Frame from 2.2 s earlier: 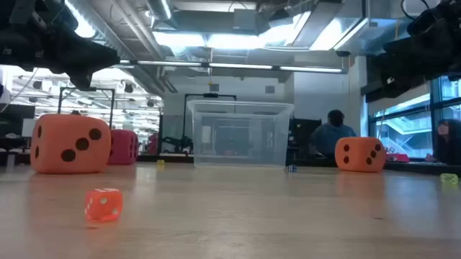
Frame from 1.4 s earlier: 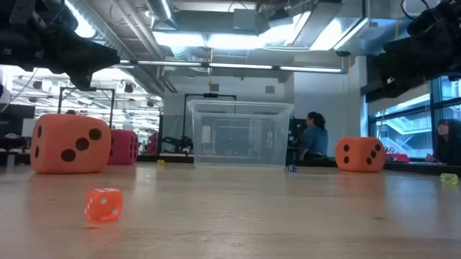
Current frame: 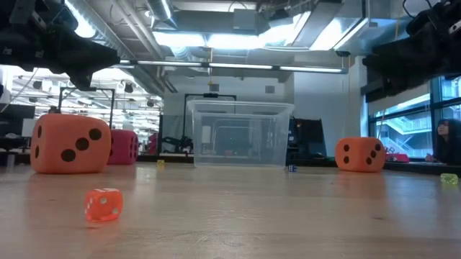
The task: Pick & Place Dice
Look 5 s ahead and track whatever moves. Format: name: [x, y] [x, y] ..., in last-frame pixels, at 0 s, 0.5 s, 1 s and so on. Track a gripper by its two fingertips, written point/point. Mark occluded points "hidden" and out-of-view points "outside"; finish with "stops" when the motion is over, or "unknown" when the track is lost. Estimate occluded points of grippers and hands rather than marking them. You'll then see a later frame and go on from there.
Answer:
robot's left gripper: [118, 69]/[115, 65] [118, 67]/[115, 63] [123, 48]/[122, 41] [124, 48]/[124, 42] [132, 40]/[132, 31] [149, 17]/outside [140, 34]/[139, 18] [137, 35]/[132, 17] [136, 33]/[130, 14] stops
robot's right gripper: [371, 52]/[362, 62] [364, 25]/[360, 39] [362, 32]/[359, 47] [363, 26]/[360, 40] [363, 14]/[363, 23] [378, 25]/[379, 38] [390, 76]/[402, 84] [413, 118]/[430, 116] [440, 154]/outside [435, 183]/outside [426, 183]/[448, 179]

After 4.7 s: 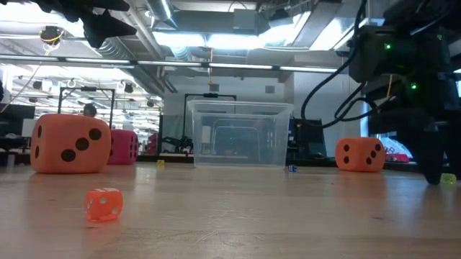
small translucent yellow-green die: [448, 178] [442, 178] [439, 178] [436, 178] [416, 152] [397, 127] [366, 96] [288, 48] [279, 69] [271, 90] [264, 107]
robot's left gripper: [136, 33]/[130, 12] [136, 33]/[131, 13] [136, 34]/[132, 14] [137, 35]/[133, 16] [137, 35]/[133, 16] [136, 34]/[132, 14] [136, 36]/[133, 15] [135, 37]/[132, 10] [145, 18]/outside [148, 16]/outside [147, 14]/outside
robot's right gripper: [431, 184]/[458, 181] [430, 185]/[448, 182] [430, 187]/[444, 185] [437, 188]/[444, 187] [437, 182]/[442, 181] [425, 145]/[430, 145] [349, 91]/[354, 93] [283, 49]/[286, 53] [283, 74]/[286, 76] [265, 81]/[268, 82] [266, 112]/[269, 112]

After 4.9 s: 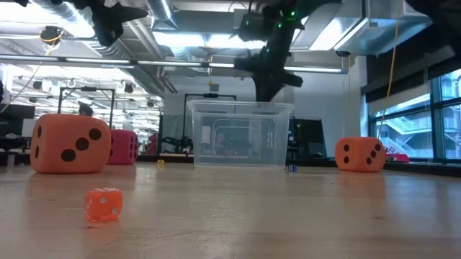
small translucent yellow-green die: [264, 107] [266, 109] [268, 110] [271, 112] [256, 109] [247, 104] [249, 108] [257, 111] [281, 113] [273, 113] [271, 112]
clear plastic bin: [240, 133] [240, 133] [240, 133] [240, 133] [240, 133] [240, 133] [240, 133] [240, 133] [247, 133] stops
robot's right gripper: [261, 106]/[264, 107] [266, 112]/[269, 112] [263, 112]/[271, 112] [258, 111]/[272, 113] [244, 105]/[257, 110] [230, 96]/[242, 104] [241, 107]/[253, 111] [249, 111]/[264, 114] [268, 115]/[283, 115] [267, 115]/[281, 115] [248, 110]/[261, 114]

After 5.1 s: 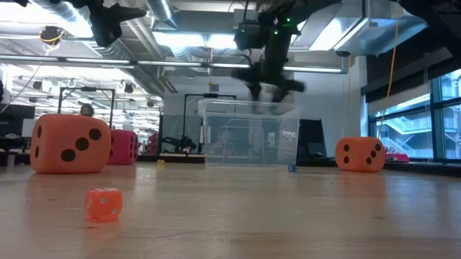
small translucent yellow-green die: [271, 112] [259, 110] [260, 111] [265, 112] [257, 109] [249, 106] [250, 105] [257, 106] [239, 91] [235, 69] [229, 58]
robot's left gripper: [146, 15]/outside [146, 15]/outside [150, 11]/outside [180, 9]/outside [189, 16]/outside [192, 57]/[200, 44] [204, 55]/[209, 40] [205, 51]/[210, 33] [206, 49]/[210, 32] [208, 71]/[213, 61] [221, 58]/[222, 56]
robot's right gripper: [258, 113]/[272, 114] [246, 110]/[256, 113] [251, 111]/[261, 114] [253, 112]/[264, 114] [246, 109]/[254, 112] [241, 103]/[251, 107] [250, 106]/[259, 108] [241, 101]/[250, 104] [227, 87]/[239, 95] [226, 55]/[236, 67] [219, 47]/[229, 60]

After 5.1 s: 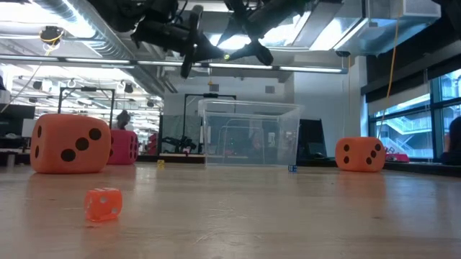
small translucent yellow-green die: [227, 57] [224, 63] [226, 67] [219, 114] [211, 161] stops
robot's left gripper: [222, 55]/[222, 54] [227, 61]/[227, 61] [230, 65]/[231, 65] [227, 66]/[228, 66] [196, 26]/[196, 17] [128, 14]/[128, 4] [101, 24]/[101, 8] [106, 24]/[106, 5] [115, 29]/[115, 10] stops
robot's right gripper: [218, 46]/[227, 59] [215, 53]/[224, 65] [217, 56]/[228, 69] [221, 60]/[231, 71] [237, 63]/[248, 72] [279, 62]/[293, 67] [323, 53]/[338, 54] [339, 96]/[358, 90] [340, 117]/[364, 107] [331, 130]/[355, 121] [318, 104]/[344, 102]

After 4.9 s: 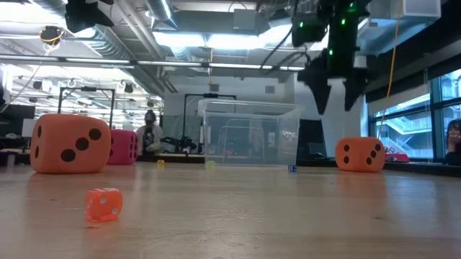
small translucent yellow-green die: [210, 164] [210, 164] [210, 164] [210, 164] [192, 163] stops
clear plastic bin: [251, 133] [251, 133] [251, 133] [251, 133] [234, 133] stops
robot's right gripper: [321, 113]/[346, 109] [314, 102]/[325, 102] [315, 102]/[316, 102] [308, 107]/[308, 107] [293, 113]/[293, 113] [308, 114]/[308, 114] [329, 120]/[341, 118] [338, 135]/[352, 128] [342, 138]/[354, 127] [341, 139]/[356, 130] [343, 140]/[359, 132]

